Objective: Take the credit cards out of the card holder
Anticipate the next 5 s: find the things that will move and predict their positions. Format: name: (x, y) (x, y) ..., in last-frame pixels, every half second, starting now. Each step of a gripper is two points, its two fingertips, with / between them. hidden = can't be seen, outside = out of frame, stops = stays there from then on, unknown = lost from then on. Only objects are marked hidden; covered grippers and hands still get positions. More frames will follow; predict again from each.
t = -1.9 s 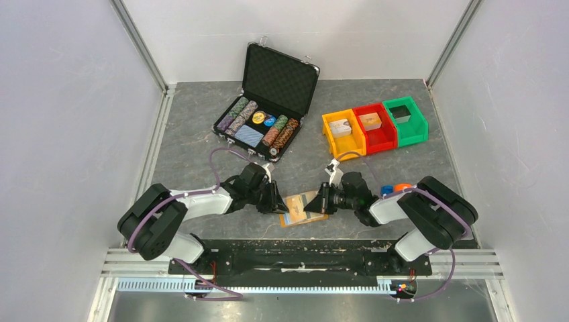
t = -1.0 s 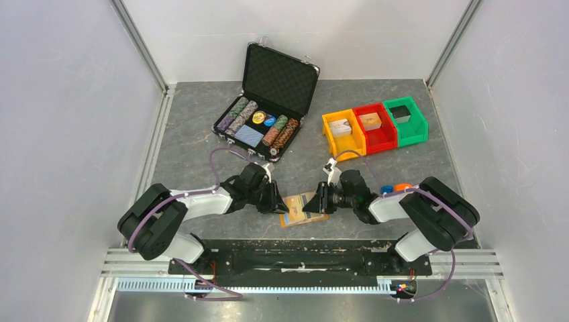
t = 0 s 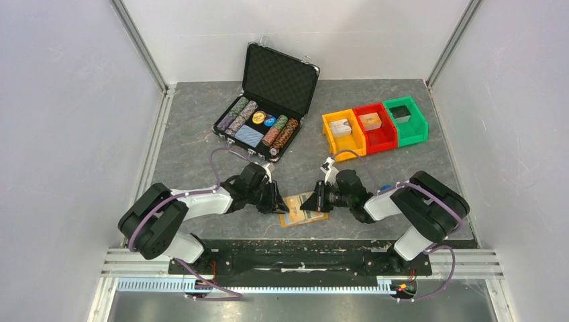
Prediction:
gold credit card: (296, 209) (300, 209) (305, 206) (313, 195) (310, 194) (307, 196) (304, 196) (300, 173) (300, 155) (301, 154) (304, 151)
robot's left gripper: (285, 211)/(288, 210) (285, 211)/(288, 211) (284, 211)/(288, 210) (283, 201)/(294, 199) (284, 184)/(297, 185) (292, 188)/(302, 191) (301, 193)/(301, 193) (294, 169)/(294, 169) (294, 154)/(294, 154) stops
robot's right gripper: (301, 207)/(301, 207) (307, 206)/(307, 206) (312, 203)/(312, 203) (321, 192)/(321, 192) (316, 188)/(316, 188) (312, 195)/(312, 195) (311, 194)/(312, 193) (315, 178)/(319, 177) (310, 170)/(312, 171) (312, 163)/(312, 164) (315, 159)/(315, 159)

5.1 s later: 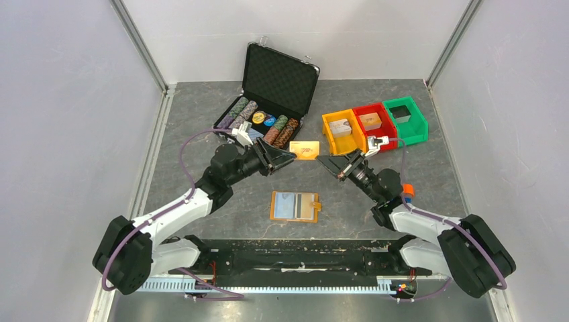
gold credit card: (304, 150) (327, 116) (355, 107) (371, 115) (370, 116) (369, 116) (369, 117) (370, 121) hidden (370, 121) (370, 121)
robot's left gripper: (293, 158)/(296, 155) (283, 168)/(296, 161) (251, 174)/(273, 173) (235, 175)/(259, 176) (235, 175)/(259, 176) (235, 175)/(259, 176) (235, 175)/(259, 176) (236, 176)/(261, 178) (249, 190)/(271, 189) (230, 183)/(254, 180) (215, 177)/(240, 173)
robot's right gripper: (317, 156)/(317, 156) (338, 121)/(338, 121) (381, 113)/(381, 113) (382, 115)/(382, 115) (379, 117)/(379, 117) (378, 116)/(378, 116) (380, 114)/(383, 115) (383, 108)/(387, 109) (336, 136)/(343, 136) (299, 186)/(313, 184) (277, 203)/(296, 198)

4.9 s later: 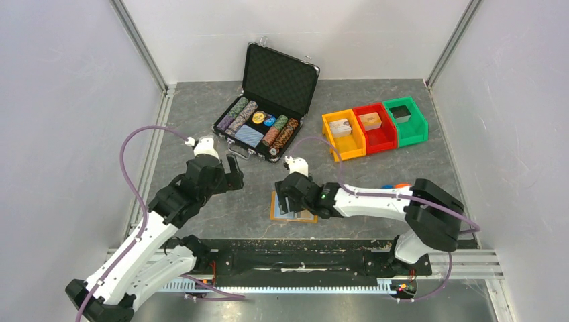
robot's left gripper: (216, 177)/(241, 173) (216, 178)/(240, 173) (222, 180)/(246, 177) (236, 195)/(256, 191) (263, 199)/(267, 198) (279, 193)/(281, 193) (289, 194)/(291, 193) (301, 195)/(304, 194) (295, 193)/(298, 192) (274, 197)/(278, 196) (271, 210)/(275, 208)
robot's right gripper: (281, 203)/(299, 198) (276, 207)/(295, 201) (280, 207)/(292, 203) (287, 206)/(291, 204) (291, 205)/(293, 205) (288, 204)/(289, 204) (288, 206)/(291, 205) (294, 198)/(306, 196) (303, 192)/(311, 191) (292, 209)/(297, 208) (292, 207)/(298, 206)

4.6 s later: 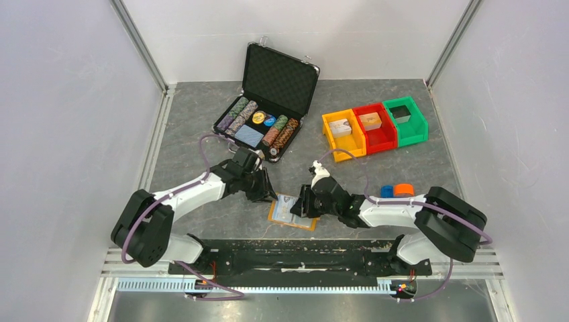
silver-white credit card: (284, 209) (284, 209) (289, 210) (290, 210) (290, 210) (291, 210) (291, 210) (291, 210) (292, 210) (295, 209) (297, 211)
robot's left gripper: (272, 200)/(277, 198) (271, 211)/(275, 210) (279, 215)/(282, 214) (278, 209)/(280, 208) (284, 205)/(284, 205) (283, 211)/(283, 211) stops
robot's right gripper: (291, 210)/(297, 209) (295, 205)/(300, 204) (298, 198)/(304, 197) (292, 204)/(296, 203) (295, 205)/(300, 205) (296, 207)/(301, 207) (298, 208)/(300, 208) (296, 208)/(298, 208) (296, 206)/(296, 206) (303, 206)/(303, 206) (303, 209)/(303, 209)

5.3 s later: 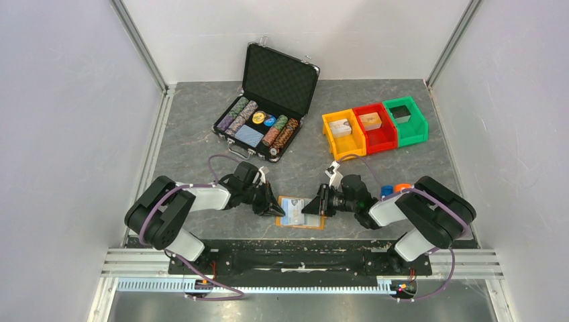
robot's left gripper: (283, 214)/(284, 214) (284, 214)/(284, 214) (283, 214)/(283, 214) (280, 213)/(281, 213) (273, 212)/(279, 210) (276, 202)/(288, 197) (283, 203)/(292, 198) (292, 198)/(298, 193) (297, 194)/(297, 194) (294, 202)/(294, 202) (294, 207)/(294, 207)
robot's right gripper: (302, 211)/(304, 211) (299, 211)/(300, 211) (304, 210)/(304, 210) (309, 210)/(309, 210) (312, 206)/(312, 206) (309, 204)/(309, 204) (308, 202)/(308, 202) (306, 199)/(306, 199) (307, 203)/(307, 203) (307, 189)/(310, 187) (306, 203)/(307, 198)

